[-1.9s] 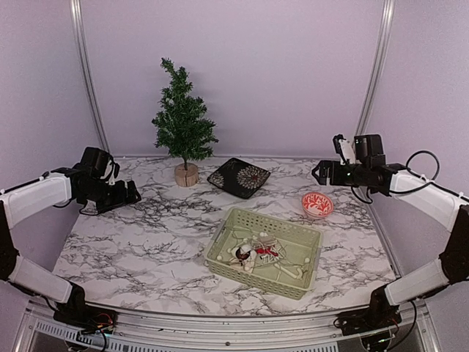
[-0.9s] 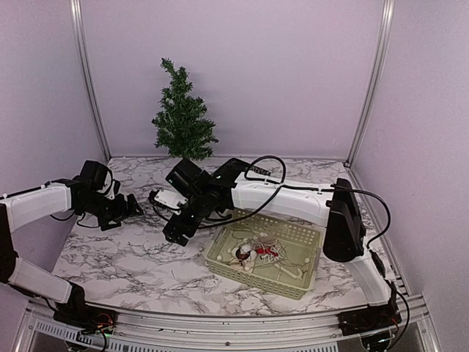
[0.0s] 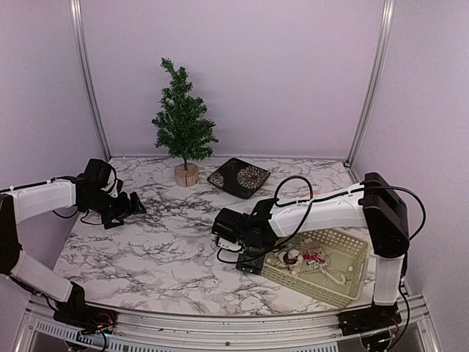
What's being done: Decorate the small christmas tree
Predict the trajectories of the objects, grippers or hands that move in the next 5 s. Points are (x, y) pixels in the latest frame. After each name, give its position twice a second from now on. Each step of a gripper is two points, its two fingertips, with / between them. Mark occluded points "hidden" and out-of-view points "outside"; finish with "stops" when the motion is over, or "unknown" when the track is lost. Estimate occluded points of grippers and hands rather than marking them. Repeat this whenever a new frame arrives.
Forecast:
small green Christmas tree: (184, 128) (184, 128) (184, 128) (184, 128) (184, 128) (184, 128) (184, 128) (186, 128) (193, 138) (202, 152) (210, 162)
pale green plastic basket: (315, 262) (325, 258) (325, 258) (330, 235) (334, 215) (335, 210) stops
red and white patterned bowl: (317, 205) hidden (317, 205) (321, 192) (326, 180) (328, 176) stops
string lights with white balls: (314, 262) (325, 259) hidden hidden hidden (337, 213) stops
white cotton boll ornament: (290, 257) (303, 252) hidden hidden hidden hidden hidden hidden hidden hidden hidden
small red ornament: (313, 257) (325, 255) hidden hidden hidden hidden (333, 212) stops
silver star ornament: (316, 260) (327, 257) hidden hidden hidden hidden hidden hidden hidden (336, 213) (336, 213)
robot's left gripper: (123, 222)/(145, 211) (125, 225)/(147, 213) (127, 225)/(148, 214) (130, 225)/(152, 213) (142, 202)/(161, 190) (158, 171)/(167, 161) (172, 168)/(178, 158) (184, 170)/(187, 162) (186, 183)/(188, 179) (194, 200)/(195, 198) (203, 218)/(205, 217)
robot's right gripper: (250, 266)/(258, 239) (237, 261)/(253, 237) (285, 308)/(308, 297) (308, 288)/(333, 284) (306, 254)/(328, 250) (291, 226)/(311, 223) (285, 215)/(304, 214) (286, 218)/(306, 218) (287, 216)/(306, 216) (281, 212)/(299, 213) (278, 209)/(295, 211)

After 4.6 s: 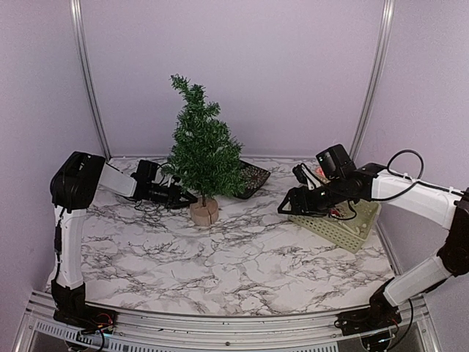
small green Christmas tree: (204, 155) (212, 165) (215, 169) stops
string lights with white balls: (337, 213) (337, 213) (337, 213) (337, 213) (338, 211) (338, 207) (339, 205) (338, 209) (338, 211) (338, 204) (343, 164)
small red ornament: (333, 212) (333, 212) (333, 212) (333, 212) (334, 208) (336, 200) (340, 211) (341, 213) hidden (341, 214) (340, 207)
silver star ornament: (336, 213) (336, 213) (336, 213) (336, 213) (337, 208) (341, 197) (347, 189) (343, 192) (337, 204) (339, 210) (349, 218)
robot's left gripper: (194, 204)/(196, 202) (201, 220)/(204, 219) (180, 209)/(189, 205) (169, 204)/(179, 199) (168, 203)/(178, 199) (168, 200)/(179, 195) (159, 191)/(171, 187) (156, 186)/(167, 182) (155, 189)/(167, 185) (153, 190)/(165, 185) (142, 170)/(154, 165)
robot's right gripper: (279, 211)/(297, 213) (279, 208)/(297, 211) (317, 183)/(332, 188) (345, 206)/(357, 208) (344, 221)/(354, 221) (351, 211)/(351, 211) (359, 190)/(359, 190) (354, 194)/(354, 194) (341, 214)/(345, 215) (345, 211)/(345, 211) (359, 105)/(359, 105)

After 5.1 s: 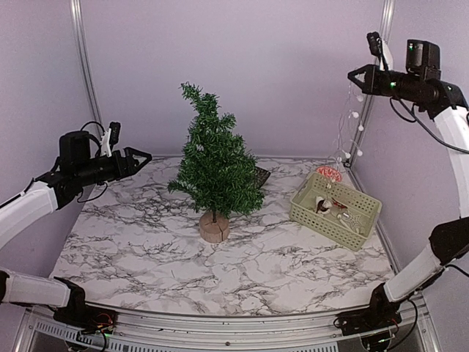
string lights with white balls: (344, 150) (330, 134) (332, 139) (320, 147) (297, 171) (271, 196) (254, 206) (255, 199) (239, 212) (241, 220) (232, 233)
white cotton boll ornament: (322, 205) (316, 196) (298, 219) (293, 229) (285, 233) (290, 250) stops
robot's left gripper: (138, 163)/(150, 157) (128, 133)/(140, 129) (173, 120)/(184, 127) (264, 131)/(282, 151) (296, 126)/(311, 137) (265, 157)/(265, 157) (257, 162)/(257, 162) (254, 160)/(254, 160) (210, 193)/(210, 193) (173, 194)/(187, 206) (201, 164)/(213, 184)
robot's right gripper: (348, 76)/(348, 76) (341, 35)/(341, 35) (348, 22)/(348, 22) (334, 53)/(334, 53) (307, 85)/(307, 85) (285, 129)/(282, 127) (278, 189)/(278, 180) (256, 193)/(256, 190) (265, 162)/(265, 162) (244, 135)/(244, 135) (225, 178)/(225, 178)

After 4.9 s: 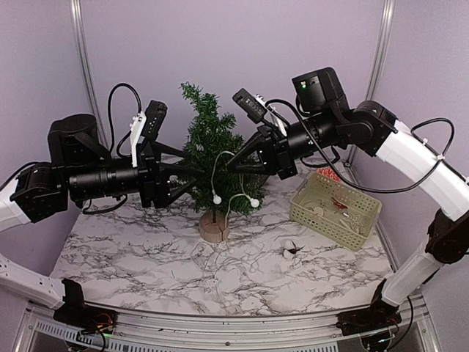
string lights with white balls: (233, 231) (229, 238) (223, 236) (219, 233) (218, 231) (218, 230) (220, 223) (220, 222) (220, 222) (227, 221) (251, 213)
white cotton boll ornament: (290, 250) (290, 250) (290, 250) (290, 250) (291, 249) (310, 192) (328, 208) (329, 209) hidden hidden (336, 213)
robot's left gripper: (192, 159)/(204, 176) (216, 186)/(216, 187) (210, 177)/(210, 177) (205, 174)/(205, 174) (202, 168)/(202, 168) (203, 165)/(203, 165) (204, 145)/(204, 145) stops
robot's right gripper: (228, 169)/(228, 169) (224, 186)/(224, 186) (276, 212)/(283, 203) (288, 249)/(302, 247) (289, 250)/(296, 248) (310, 196)/(315, 196) (330, 191)/(346, 194) (314, 213)/(326, 219) (304, 214)/(314, 221) (313, 193)/(313, 193) (327, 125)/(327, 125)

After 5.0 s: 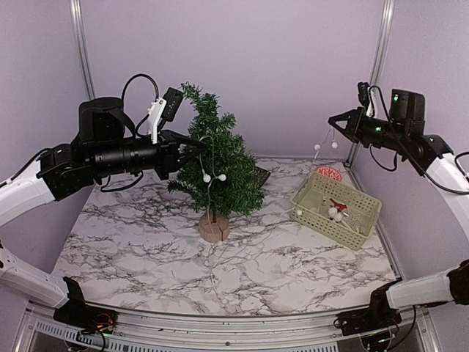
string lights with white balls: (253, 212) (258, 197) (250, 211) (242, 226) (242, 226) (243, 222) (243, 209) (238, 185) (240, 196) (241, 201) (241, 206)
robot's left gripper: (204, 147)/(204, 147) (202, 144)/(202, 144) (199, 140)/(199, 140) (206, 131)/(206, 131) (214, 115)/(214, 115) (215, 111)/(215, 111) (204, 97)/(204, 97) (186, 88)/(186, 88) (186, 103)/(186, 103) (190, 127)/(190, 127) (191, 132)/(191, 132)
robot's right gripper: (329, 121)/(329, 121) (341, 89)/(341, 89) (332, 132)/(332, 132) (298, 197)/(306, 198) (261, 204)/(266, 192) (216, 189)/(221, 177) (223, 163)/(223, 163) (242, 84)/(242, 84) (244, 102)/(244, 102) (243, 116)/(243, 116) (236, 137)/(236, 137)

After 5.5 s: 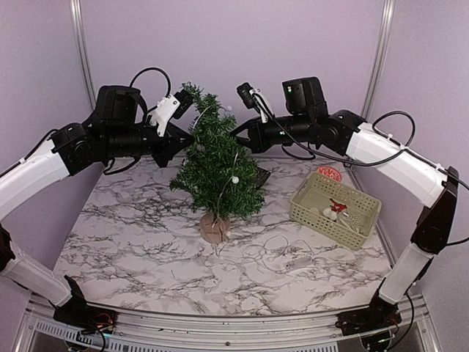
string lights with white balls: (242, 211) (242, 213) (242, 215) (242, 216) (242, 216) (242, 221) (242, 221) (242, 220) (240, 217) (237, 218) (235, 219)
robot's left gripper: (192, 140)/(193, 140) (192, 151)/(192, 151) (192, 158)/(192, 159) (170, 158)/(183, 171) (168, 209)/(177, 225) (191, 232)/(200, 244) (209, 230)/(217, 240) (225, 229)/(229, 232) (220, 213)/(220, 213) (214, 205)/(214, 205) (206, 186)/(206, 187)
robot's right gripper: (230, 137)/(230, 137) (230, 139)/(230, 139) (230, 135)/(231, 135) (238, 133)/(251, 127) (269, 167)/(284, 158) (274, 216)/(284, 211) (264, 221)/(270, 216) (257, 233)/(263, 227) (244, 251)/(252, 238) (225, 272)/(232, 252) (233, 265)/(240, 242)

